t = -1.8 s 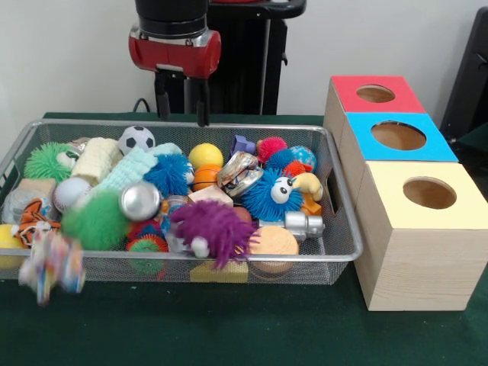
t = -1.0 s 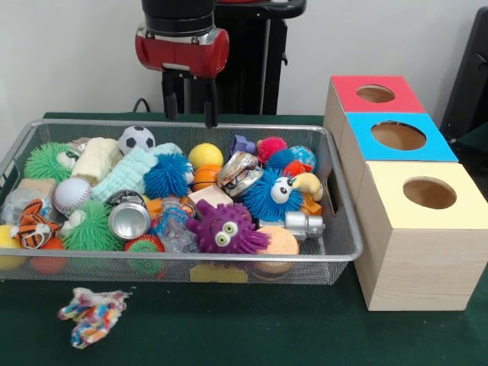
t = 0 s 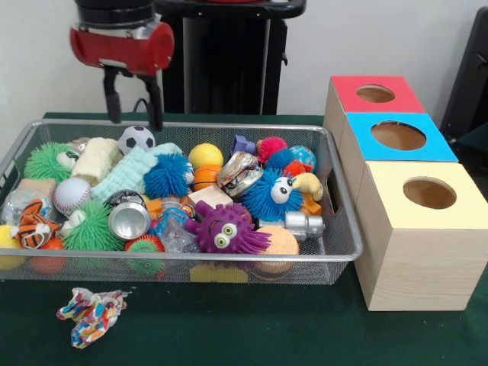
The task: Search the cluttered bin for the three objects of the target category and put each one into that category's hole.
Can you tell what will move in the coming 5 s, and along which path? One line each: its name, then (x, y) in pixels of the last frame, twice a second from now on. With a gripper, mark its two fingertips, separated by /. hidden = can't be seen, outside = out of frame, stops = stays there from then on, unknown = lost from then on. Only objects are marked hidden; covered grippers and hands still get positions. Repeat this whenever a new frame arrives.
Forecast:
gripper: (143, 126)/(113, 121) (109, 117)/(76, 111) (105, 131)/(69, 124) (111, 150)/(72, 142) (102, 168)/(63, 160) (84, 203)/(45, 194) (94, 226)/(58, 218) (88, 232)/(52, 223) (87, 246)/(52, 237) (94, 267)/(62, 257) (79, 268)/(45, 258)

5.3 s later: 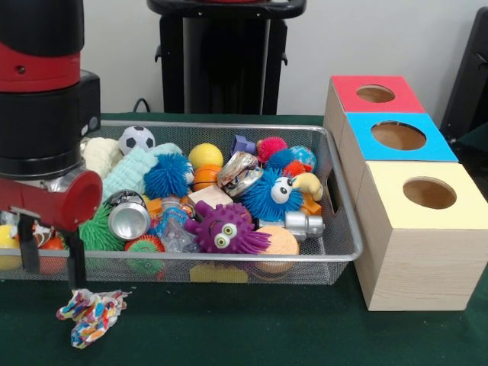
gripper: (65, 283)/(30, 273) (55, 303)/(21, 292) (67, 310)/(34, 299) (106, 289)/(73, 280) (109, 289)/(76, 279) (97, 297)/(65, 288) (101, 292)/(69, 283) (164, 236)/(130, 231) (173, 262)/(138, 257) (154, 282)/(118, 277) (110, 278)/(71, 273)

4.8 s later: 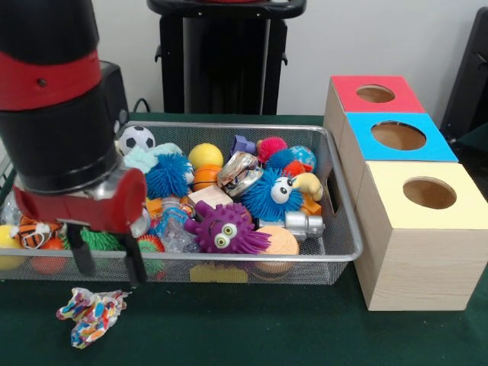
gripper: (135, 283)/(98, 277) (95, 264)/(50, 264) (107, 244)/(53, 254) (115, 250)/(63, 261) (162, 243)/(121, 256) (165, 251)/(126, 264) (146, 250)/(105, 262) (58, 216)/(14, 220) outside outside (25, 179)/outside

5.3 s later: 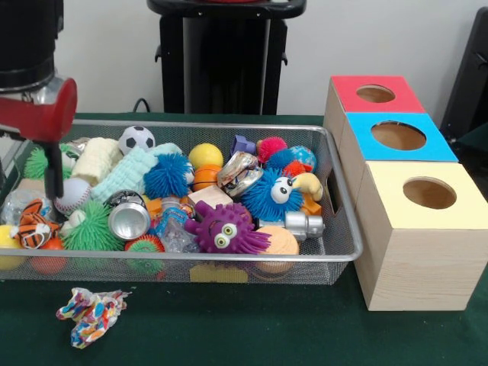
gripper: (38, 195)/outside (58, 218)/(16, 212) (68, 236)/(27, 230) (69, 242)/(28, 237) (66, 251)/(24, 246) (71, 257)/(30, 252) (86, 256)/(45, 252) (89, 257)/(48, 253) (91, 263)/(50, 258) (83, 295)/(42, 290) (97, 295)/(59, 291)

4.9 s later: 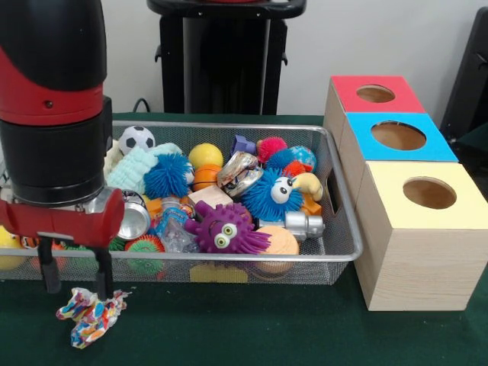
gripper: (92, 297)/(53, 292) (114, 286)/(78, 283) (110, 288)/(74, 287) (116, 290)/(80, 291) (129, 280)/(92, 285) (134, 275)/(96, 280) (139, 262)/(103, 268) (116, 269)/(78, 274) (87, 273)/(49, 277) (81, 281)/(47, 284) (96, 293)/(64, 296)

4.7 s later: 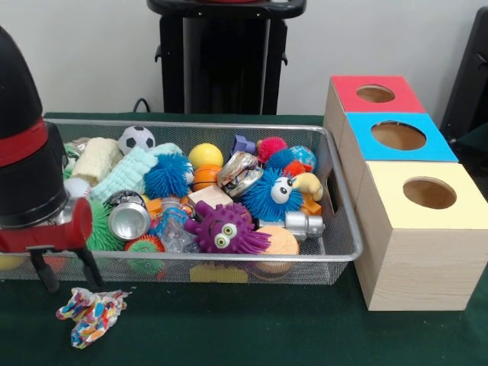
crumpled colorful wrapper: (93, 316) (93, 316) (98, 316) (96, 317) (95, 317) (97, 319) (104, 321) (107, 322) (109, 322) (120, 315) (108, 309)
gripper: (87, 288)/(54, 291) (106, 293)/(74, 297) (121, 295)/(90, 299) (112, 301)/(80, 306) (100, 306)/(67, 310) (111, 312)/(77, 316) (121, 320)/(89, 324) (109, 325)/(109, 325) (112, 326)/(112, 326) (111, 309)/(111, 309) (91, 292)/(91, 292)

